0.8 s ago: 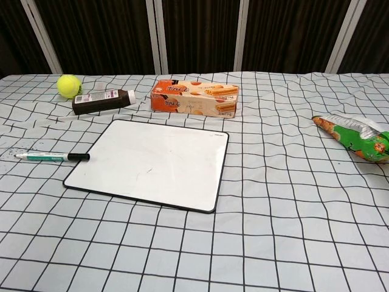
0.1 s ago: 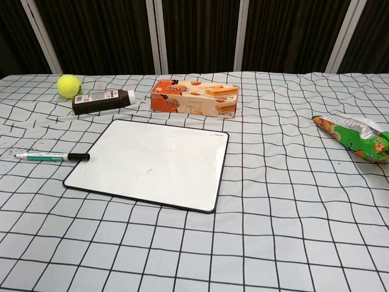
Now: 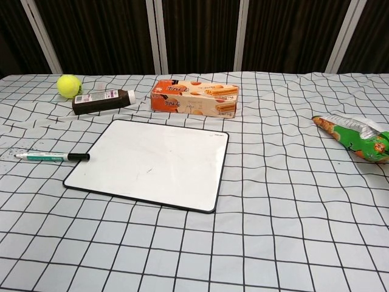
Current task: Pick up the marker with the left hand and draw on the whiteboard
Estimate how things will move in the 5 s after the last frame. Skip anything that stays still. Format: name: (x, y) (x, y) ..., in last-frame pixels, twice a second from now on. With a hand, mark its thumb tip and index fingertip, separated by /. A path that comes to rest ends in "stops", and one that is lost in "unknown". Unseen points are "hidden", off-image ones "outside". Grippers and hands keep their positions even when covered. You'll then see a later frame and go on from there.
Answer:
green and white marker with black cap: (53, 157) (53, 157) (53, 157) (55, 156) (54, 156) (58, 144) (117, 110) (153, 109) (173, 114) (179, 120) (180, 126)
robot hand with orange thumb: outside outside (51, 153)/(55, 138) (58, 159)/(61, 144) (61, 162)/(62, 151) (64, 149)/(63, 139) (122, 115)/(120, 102) (159, 113)/(156, 102) (179, 118)/(176, 108) (185, 123)/(181, 113) (185, 129)/(183, 119)

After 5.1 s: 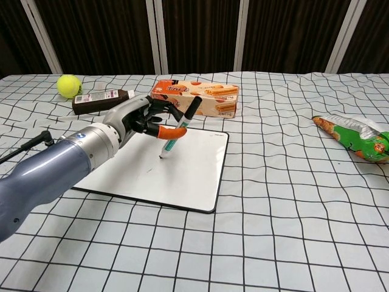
green and white marker with black cap: (180, 127) (182, 136) (172, 111) (175, 114) (180, 120) (176, 125) (151, 118) (117, 104) (81, 119) (61, 153) (61, 153)
robot hand with orange thumb: (185, 130)/(183, 120) (188, 140)/(184, 129) (178, 116)/(173, 105) (180, 118)/(177, 107) (185, 124)/(182, 113) (182, 128)/(179, 118) (157, 122)/(155, 112) (122, 108)/(120, 96) (87, 124)/(92, 110) (55, 163)/(69, 132) outside

